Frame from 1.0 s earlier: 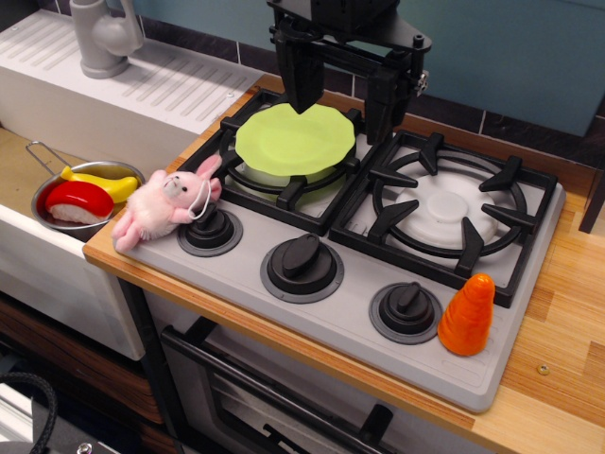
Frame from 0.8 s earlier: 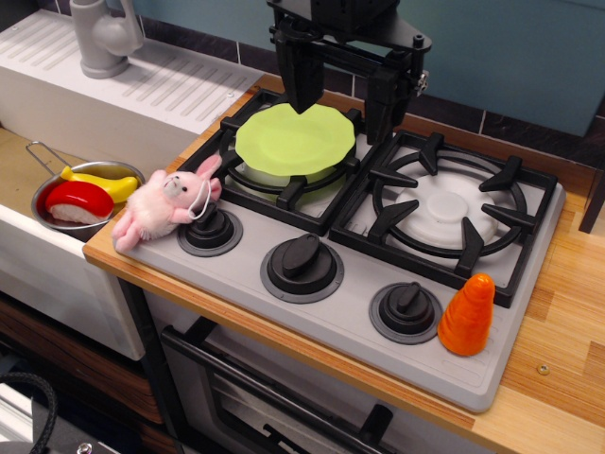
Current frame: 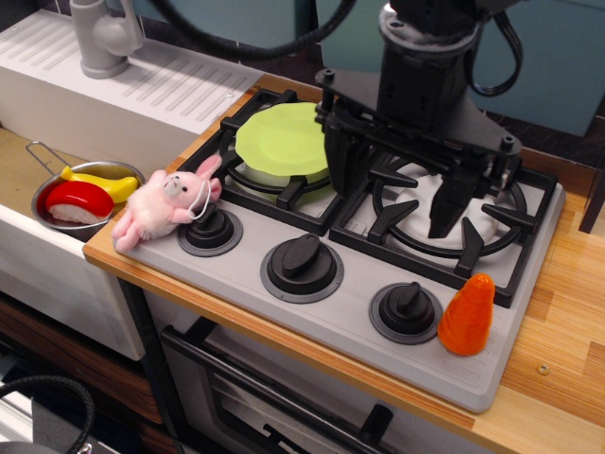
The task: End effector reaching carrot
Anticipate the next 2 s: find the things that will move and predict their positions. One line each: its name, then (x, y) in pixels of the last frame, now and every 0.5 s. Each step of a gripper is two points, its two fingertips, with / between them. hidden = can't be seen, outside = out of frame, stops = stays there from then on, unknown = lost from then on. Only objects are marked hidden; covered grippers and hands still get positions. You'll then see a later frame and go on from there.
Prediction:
black robot gripper: (343, 194)/(436, 236) (411, 244)/(509, 295) (435, 267)/(527, 315) (434, 286)/(528, 332) (419, 311)/(509, 356)

